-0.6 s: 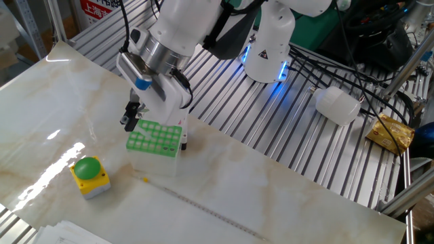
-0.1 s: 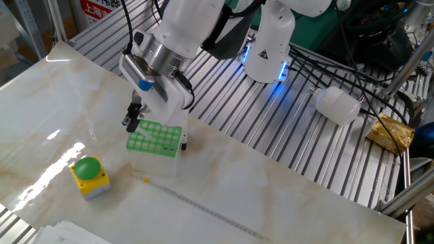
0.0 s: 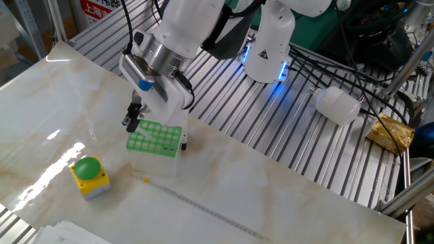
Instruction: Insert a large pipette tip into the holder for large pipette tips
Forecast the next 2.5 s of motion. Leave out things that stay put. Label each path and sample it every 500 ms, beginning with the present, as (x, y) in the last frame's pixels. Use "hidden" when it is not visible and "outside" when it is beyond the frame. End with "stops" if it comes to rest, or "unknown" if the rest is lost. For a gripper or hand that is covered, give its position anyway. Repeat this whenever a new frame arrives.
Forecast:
clear large pipette tip: (142, 131) (144, 134) (146, 137) (148, 140) stops

